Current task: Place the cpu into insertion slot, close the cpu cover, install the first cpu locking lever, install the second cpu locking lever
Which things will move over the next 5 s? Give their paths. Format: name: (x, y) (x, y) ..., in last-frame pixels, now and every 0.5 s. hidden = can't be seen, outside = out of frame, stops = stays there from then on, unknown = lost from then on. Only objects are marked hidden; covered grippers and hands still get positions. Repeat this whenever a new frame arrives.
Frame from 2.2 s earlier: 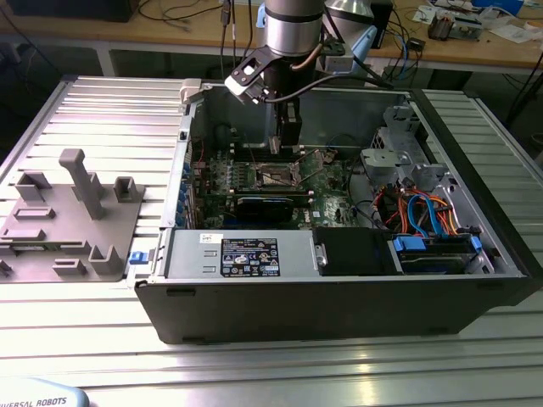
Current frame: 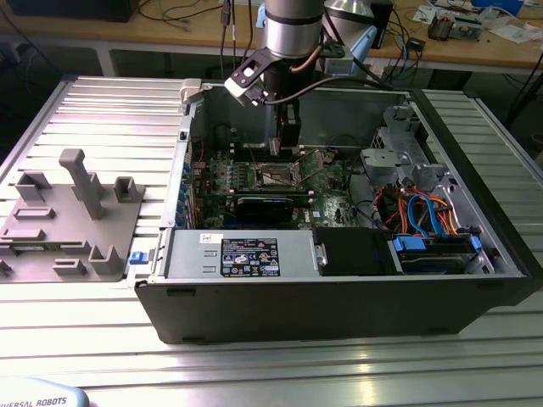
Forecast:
cpu chip: (283, 153) (283, 154) (283, 154) (283, 155) (283, 155) (283, 156) (283, 157) (283, 158) (283, 160) (282, 162) (282, 166)

